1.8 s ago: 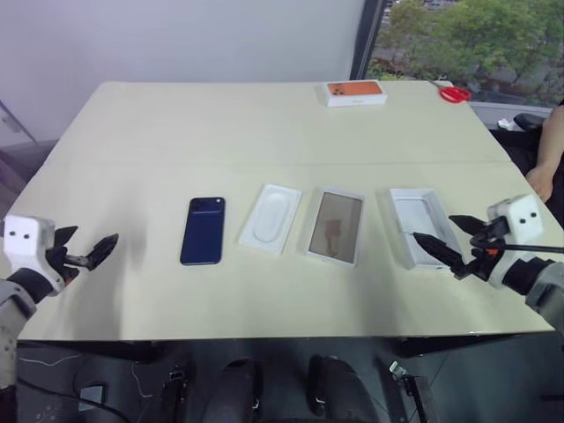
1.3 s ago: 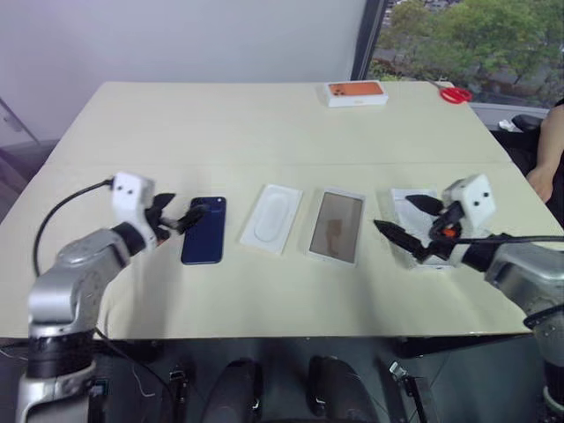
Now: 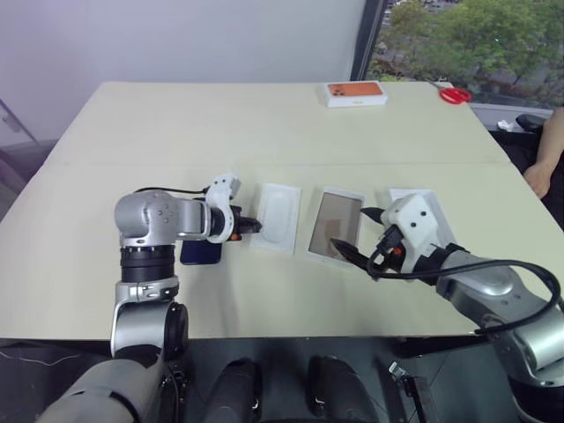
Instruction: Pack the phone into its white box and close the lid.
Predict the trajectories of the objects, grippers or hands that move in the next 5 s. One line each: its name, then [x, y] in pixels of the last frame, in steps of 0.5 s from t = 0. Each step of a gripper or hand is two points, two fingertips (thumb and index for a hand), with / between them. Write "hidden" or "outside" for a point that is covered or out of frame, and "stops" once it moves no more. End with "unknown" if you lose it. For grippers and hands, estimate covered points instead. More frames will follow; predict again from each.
white insert tray: [276, 219] [274, 210] [310, 206] [339, 216] [343, 223] [343, 226] [338, 225] [335, 224] [336, 221] stops
left gripper: [262, 226]/[259, 229] [259, 216]/[257, 219] [294, 212]/[290, 215] [322, 219]/[318, 221] [327, 225]/[324, 228] [338, 226]/[321, 223] [286, 205]/[262, 196] [272, 227]/[253, 207] [272, 257]/[260, 226] [260, 251]/[245, 222] [239, 241]/[222, 217]
right gripper: [330, 238]/[360, 210] [332, 240]/[362, 212] [371, 250]/[402, 221] [384, 249]/[416, 221] [384, 248]/[417, 220] [384, 250]/[416, 222] [357, 228]/[368, 219] [347, 214]/[351, 210] [344, 204]/[347, 199] [356, 212]/[360, 207] [363, 217]/[366, 213]
person's hand: [524, 177]/[538, 198] [526, 179]/[540, 202] [535, 185]/[549, 208] [539, 189]/[554, 214] [538, 188]/[553, 212] [537, 186]/[551, 209] [531, 183]/[542, 202] [527, 181]/[541, 202] [523, 179]/[540, 204] [521, 179]/[540, 205] [519, 177]/[536, 201]

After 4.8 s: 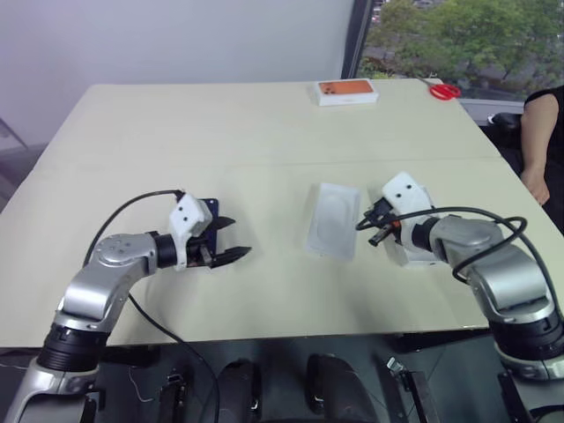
dark blue phone: [199, 232] [199, 232] [199, 232] [201, 231] [209, 226] [209, 225] [216, 221] [255, 207] [335, 208] [339, 217] [340, 219]
left gripper: [252, 248]/[236, 220] [216, 234]/[199, 219] [186, 227]/[169, 231] [209, 231]/[183, 236] [219, 231]/[196, 239] [214, 237]/[200, 241] [213, 234]/[206, 238] [248, 220]/[243, 225] [329, 217]/[324, 221] [345, 221]/[328, 225] [341, 214]/[313, 218]
right gripper: [364, 217]/[368, 212] [331, 221]/[335, 217] [249, 231]/[251, 227] [215, 246]/[218, 241] [219, 241]/[221, 237] [223, 239]/[225, 235] [251, 231]/[255, 227] [319, 224]/[322, 220] [389, 236]/[392, 232] [398, 241]/[401, 236] [394, 238]/[397, 234]
person's hand: [521, 180]/[540, 205] [517, 173]/[531, 195] [514, 168]/[526, 189] [516, 170]/[526, 189] [519, 174]/[529, 194] [517, 176]/[533, 198] [524, 182]/[542, 208] [534, 188]/[551, 215] [528, 181]/[544, 206] [524, 175]/[538, 197] [526, 177]/[540, 199]

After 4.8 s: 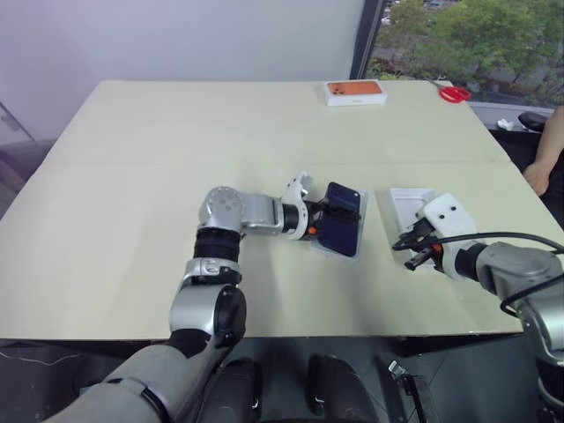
dark blue phone: [339, 219] [341, 221] [343, 224] [341, 231] [340, 239] [340, 241] stops
white box base with brown interior: [340, 223] [342, 224] [343, 225] [341, 233] [340, 241] [340, 242] stops
white box lid with blue phone picture: [424, 227] [426, 228] [426, 229] [426, 229] [425, 228] [425, 228] [425, 228] [417, 219] [316, 202] [290, 224] [303, 229]
left gripper: [360, 217]/[326, 220] [312, 210]/[295, 214] [286, 220]/[282, 218] [302, 244]/[298, 241] [318, 268]/[315, 264] [308, 245]/[305, 241] [295, 245]/[293, 241] [290, 245]/[288, 241] [254, 223]/[253, 219] [261, 222]/[259, 218] [290, 229]/[289, 225]
right gripper: [397, 241]/[400, 236] [390, 233]/[392, 230] [378, 231]/[381, 226] [368, 247]/[371, 243] [359, 264]/[362, 259] [383, 233]/[403, 222] [392, 235]/[403, 234] [394, 229]/[401, 231] [305, 213]/[314, 217] [279, 224]/[289, 230] [313, 208]/[328, 222]
person's hand: [524, 174]/[537, 196] [529, 181]/[544, 204] [533, 185]/[550, 211] [530, 182]/[546, 207] [527, 179]/[543, 203] [527, 177]/[541, 198] [526, 178]/[541, 200] [527, 182]/[544, 206] [526, 183]/[543, 209] [525, 181]/[541, 206] [524, 177]/[540, 200]

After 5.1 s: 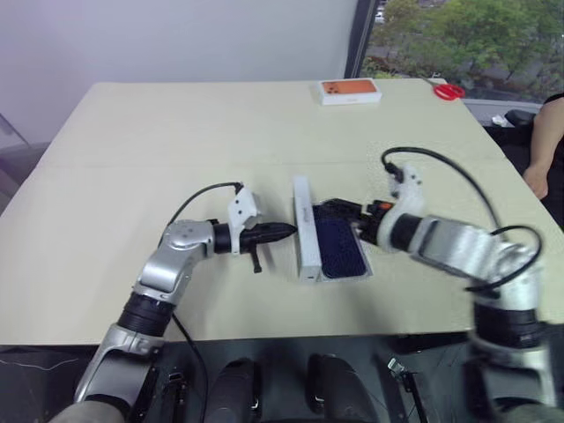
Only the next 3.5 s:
white box lid with blue phone picture: [307, 228] [327, 238] [331, 238] [336, 239] [342, 238] [345, 239] [343, 241] [340, 241]
left gripper: [297, 230]/[295, 226] [302, 218]/[300, 215] [295, 226]/[293, 223] [308, 242]/[306, 238] [316, 241]/[313, 238] [315, 235]/[312, 232] [322, 217]/[320, 214] [303, 206]/[300, 202]
right gripper: [322, 204]/[337, 219] [369, 216]/[400, 208] [369, 224]/[388, 215] [363, 231]/[368, 225] [367, 234]/[369, 228] [372, 233]/[376, 228] [367, 258]/[371, 253] [369, 250]/[372, 244]
person's hand: [523, 176]/[539, 199] [516, 168]/[530, 191] [523, 175]/[538, 198] [531, 182]/[547, 207] [536, 188]/[554, 216] [536, 187]/[554, 214] [527, 178]/[543, 203] [518, 171]/[532, 193]

